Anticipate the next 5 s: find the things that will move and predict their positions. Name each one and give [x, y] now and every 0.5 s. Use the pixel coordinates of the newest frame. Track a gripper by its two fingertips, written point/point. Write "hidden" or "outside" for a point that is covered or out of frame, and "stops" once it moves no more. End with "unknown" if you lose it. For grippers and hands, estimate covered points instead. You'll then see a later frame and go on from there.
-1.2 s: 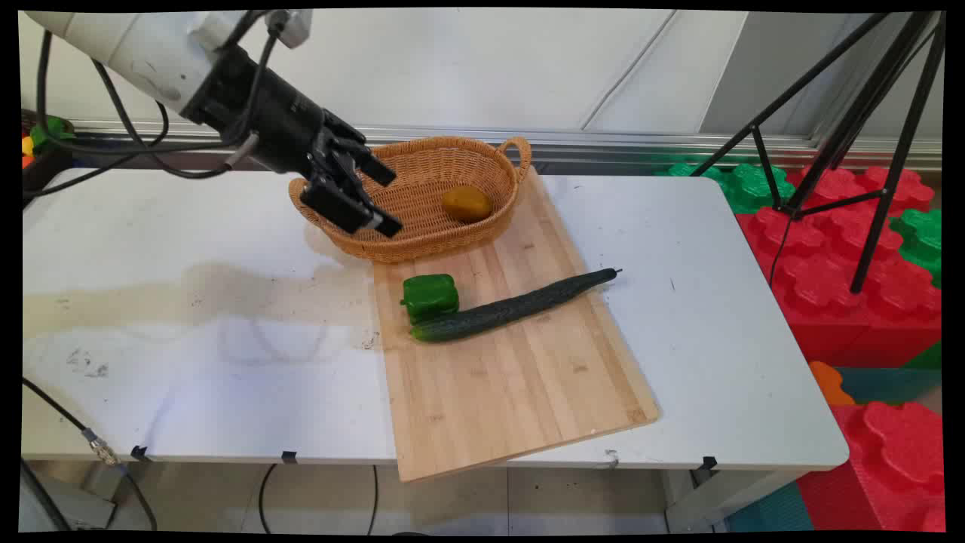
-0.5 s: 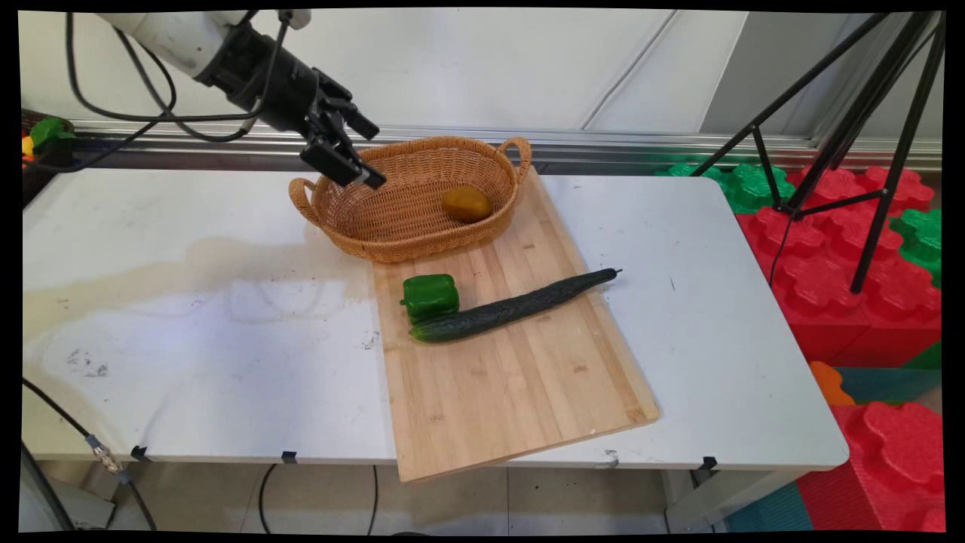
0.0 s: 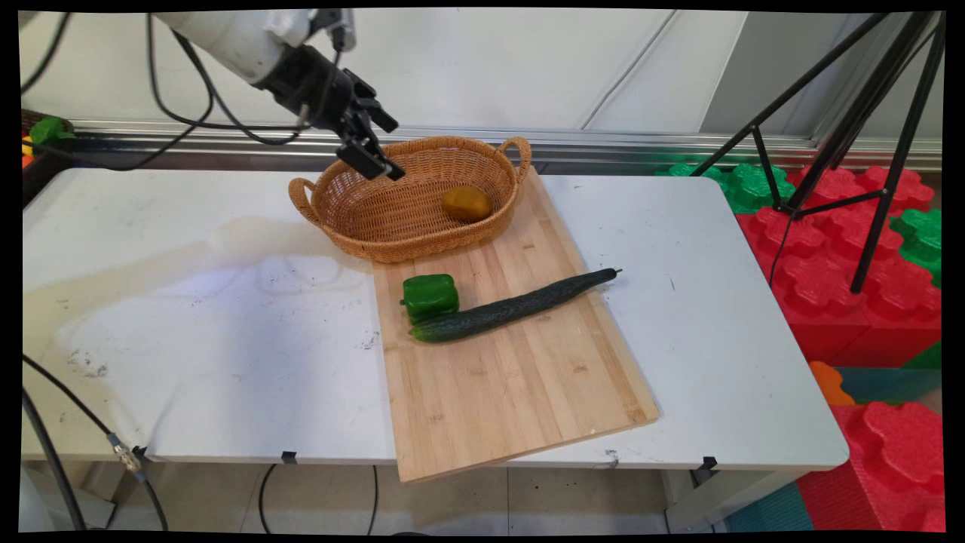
orange-brown oval fruit: [467, 204] [467, 204] [467, 204] [467, 204] [467, 204] [468, 203] [465, 197] [458, 187] [445, 168] [430, 145] [421, 131]
black robot gripper: [400, 175]/[394, 127] [427, 188]/[423, 142] [448, 204]/[447, 161] [459, 213]/[460, 171] [467, 218]/[469, 177] [473, 219]/[473, 182] [472, 212]/[470, 181] [465, 201]/[462, 172] [453, 181]/[449, 153] [441, 157]/[434, 130] [434, 143]/[425, 115]

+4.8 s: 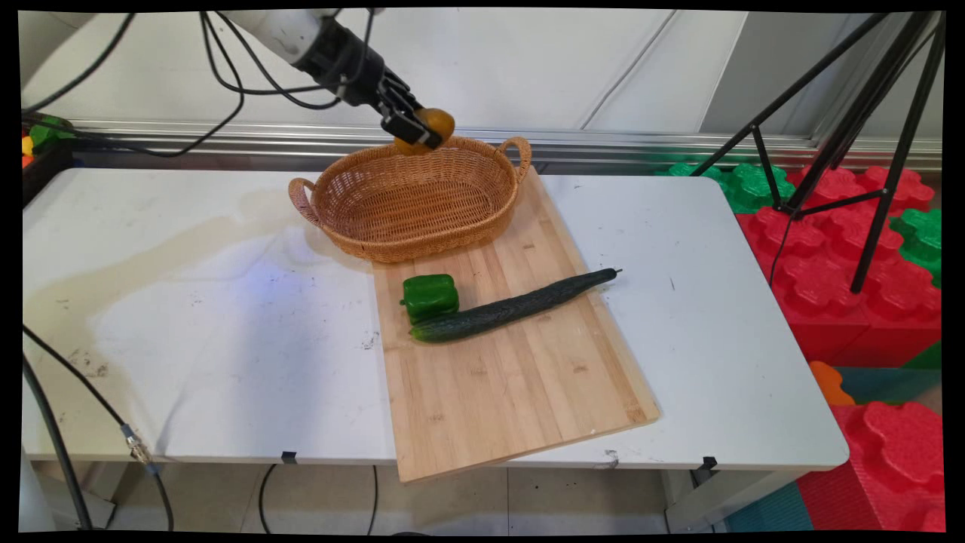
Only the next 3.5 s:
orange-brown oval fruit: [424, 131] [417, 130] [410, 178] [407, 232] [412, 290] [421, 331] [433, 353] [445, 373]
black robot gripper: [436, 143]/[428, 116] [430, 142]/[421, 113] [422, 190]/[415, 159] [418, 245]/[412, 212] [422, 307]/[419, 271] [429, 349]/[428, 313] [441, 371]/[440, 334] [452, 391]/[451, 353]

